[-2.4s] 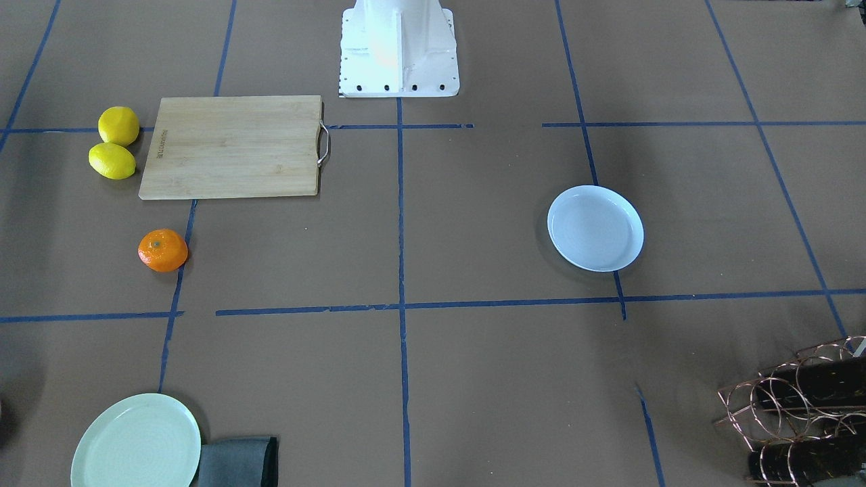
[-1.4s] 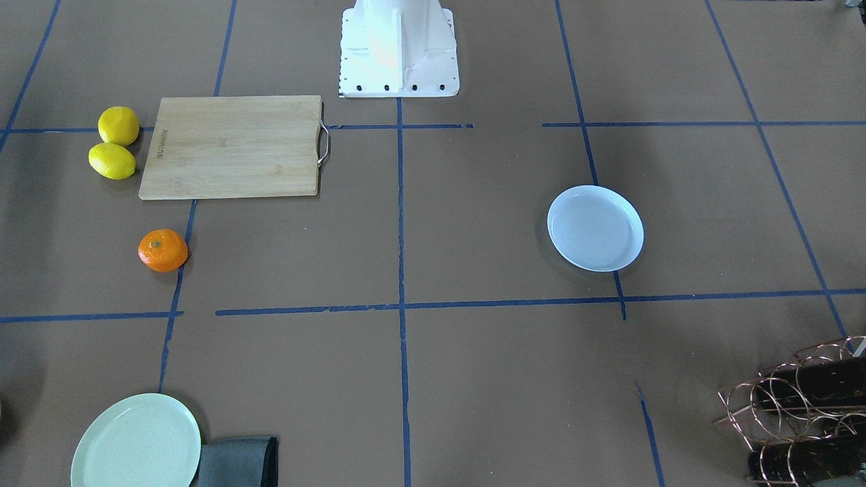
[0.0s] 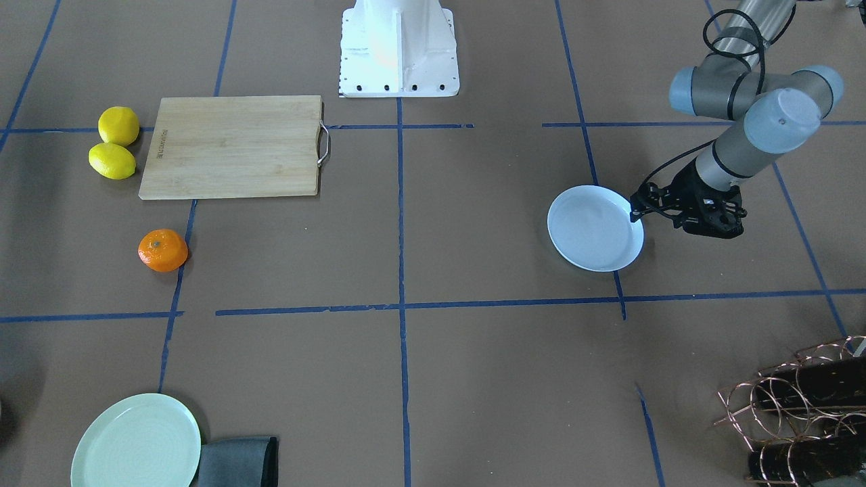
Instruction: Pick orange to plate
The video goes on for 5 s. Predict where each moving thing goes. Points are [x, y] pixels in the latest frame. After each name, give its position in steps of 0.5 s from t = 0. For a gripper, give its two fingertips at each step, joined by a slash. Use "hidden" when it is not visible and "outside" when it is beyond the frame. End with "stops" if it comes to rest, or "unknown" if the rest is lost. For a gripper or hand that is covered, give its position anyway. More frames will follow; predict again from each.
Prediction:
pale blue plate: [595, 229] [577, 226] [558, 224] [539, 222] [476, 218] [407, 213] [395, 214] stops
robot's left gripper: [670, 225]/[630, 218] [655, 228]/[625, 224] [643, 233]/[622, 230] [600, 226]/[599, 226] [484, 206]/[483, 206] [445, 208]/[443, 208] [438, 209]/[437, 209] [460, 216]/[429, 210] [526, 234]/[489, 227] [615, 250]/[576, 234] [626, 251]/[584, 233]
robot's right gripper: outside outside outside outside outside outside outside outside [39, 227]/outside [154, 250]/[102, 258] [182, 248]/[131, 254]

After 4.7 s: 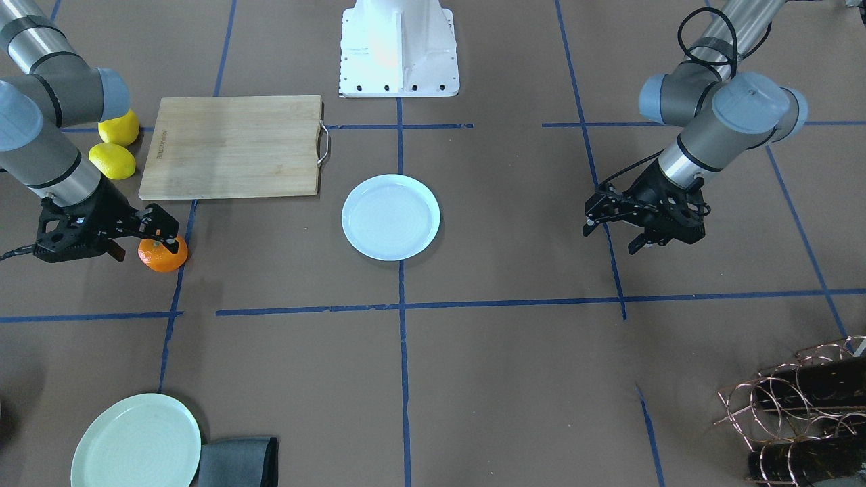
orange: [162, 250] [162, 250] [162, 250] [163, 250] [170, 250] [177, 250] [271, 225] [376, 197] [388, 206] stops
robot's left gripper: [625, 251]/[584, 234] [626, 251]/[584, 233] [626, 249]/[585, 232] [627, 250]/[585, 232] [626, 250]/[584, 232] [624, 247]/[582, 229] [623, 238]/[582, 218] stops
robot's right gripper: [173, 251]/[121, 259] [181, 248]/[130, 254] [181, 245]/[130, 250] [189, 244]/[140, 249] [190, 247]/[146, 252] [235, 242]/[197, 247] [365, 205]/[330, 209] [408, 193]/[373, 196] [409, 209]/[374, 210] [413, 209]/[370, 210] [400, 187]/[353, 188]

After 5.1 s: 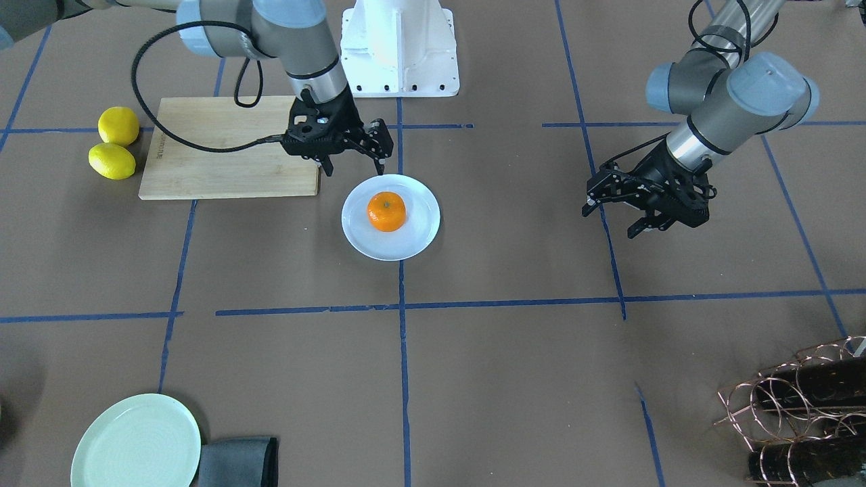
robot's left gripper: [625, 235]/[585, 214] [692, 231]/[650, 207] [818, 222]/[770, 196] outside outside outside outside outside outside outside outside
robot's right gripper: [386, 176]/[339, 177] [260, 184]/[206, 185] [46, 204]/outside outside outside outside outside outside stops

